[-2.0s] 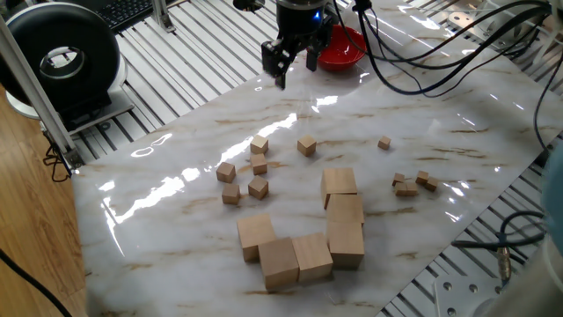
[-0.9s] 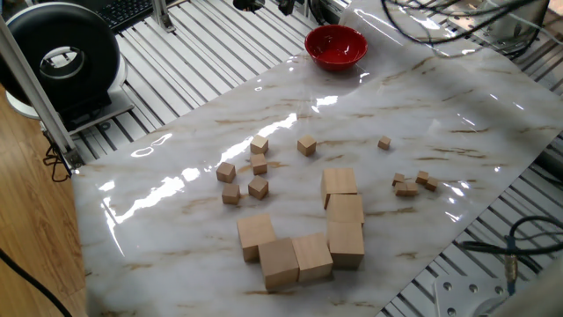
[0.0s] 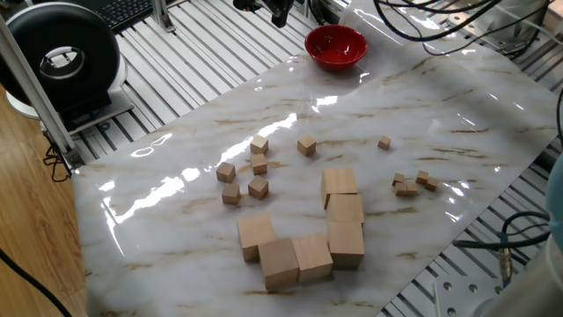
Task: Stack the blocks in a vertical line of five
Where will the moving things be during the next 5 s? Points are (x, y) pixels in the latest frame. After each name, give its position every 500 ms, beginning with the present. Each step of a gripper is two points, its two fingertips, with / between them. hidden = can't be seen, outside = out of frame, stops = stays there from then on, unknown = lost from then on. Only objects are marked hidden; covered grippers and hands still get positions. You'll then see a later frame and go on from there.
gripper: (278, 26)/(278, 26) (271, 29)/(272, 29) (263, 30)/(264, 30) (261, 25)/(262, 25) (265, 25)/(265, 24) (265, 29)/(266, 29) (270, 26)/(270, 25) (268, 28)/(268, 28) (263, 27)/(263, 27) (257, 32)/(257, 32) (253, 42)/(253, 41)

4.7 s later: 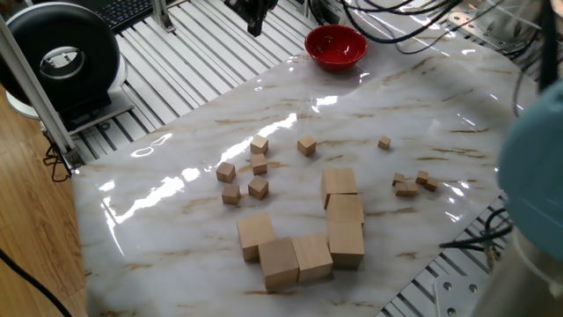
gripper: (254, 35)/(254, 35) (257, 54)/(257, 53) (280, 91)/(280, 91) (284, 106)/(285, 106) (281, 110)/(281, 109) (289, 111)/(289, 110) (298, 110)/(298, 110) (304, 119)/(304, 119) (301, 125)/(301, 125) (295, 128)/(296, 128) (305, 143)/(311, 129)

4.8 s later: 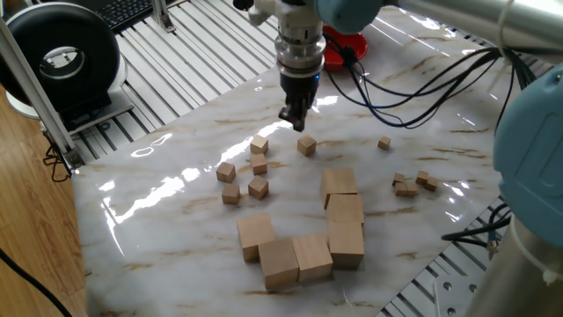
gripper: (298, 132)/(300, 129) (309, 142)/(312, 126) (315, 138)/(314, 117) (323, 129)/(318, 109) (318, 134)/(312, 117) (307, 136)/(300, 120) (303, 132)/(294, 118) (300, 135)/(291, 121) (301, 138)/(291, 121) (303, 143)/(293, 125) (308, 149)/(296, 129)

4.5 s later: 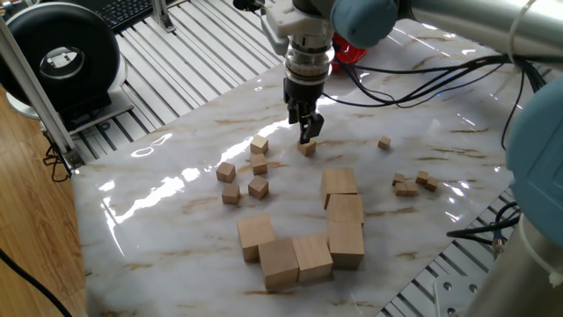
medium wooden cube: (306, 145) (306, 145) (306, 145) (306, 145) (306, 145) (304, 143) (304, 142) (303, 136) (302, 125) (295, 120) (292, 118)
gripper: (303, 143)/(293, 125) (309, 149)/(297, 130) (313, 151)/(301, 132) (318, 151)/(307, 132) (314, 152)/(304, 134) (306, 151)/(300, 140) (301, 148)/(297, 140) (304, 143)/(300, 134) (302, 132)/(299, 125) (293, 127)/(291, 120) (289, 124)/(289, 119)

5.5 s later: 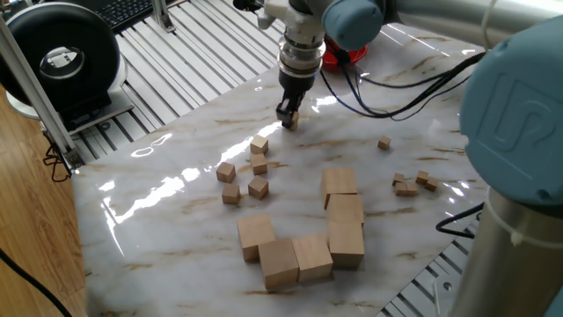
gripper: (287, 125)/(289, 121) (286, 126)/(288, 125) (285, 125)/(287, 123) (281, 123)/(286, 120) (278, 127)/(288, 121) (279, 128)/(290, 121) (280, 129)/(292, 121) (281, 129)/(294, 120) (282, 128)/(295, 117) (274, 129)/(287, 119) (270, 129)/(284, 119)

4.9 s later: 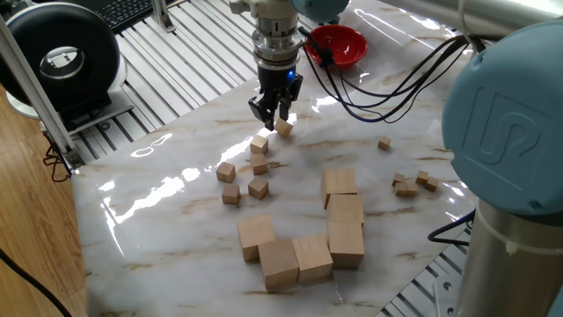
gripper: (270, 129)/(284, 119) (271, 128)/(284, 118) (266, 130)/(280, 120) (262, 136)/(277, 126) (259, 147)/(277, 136) (260, 157)/(277, 145) (259, 158)/(276, 146) (261, 154)/(277, 142) (264, 150)/(280, 137) stops

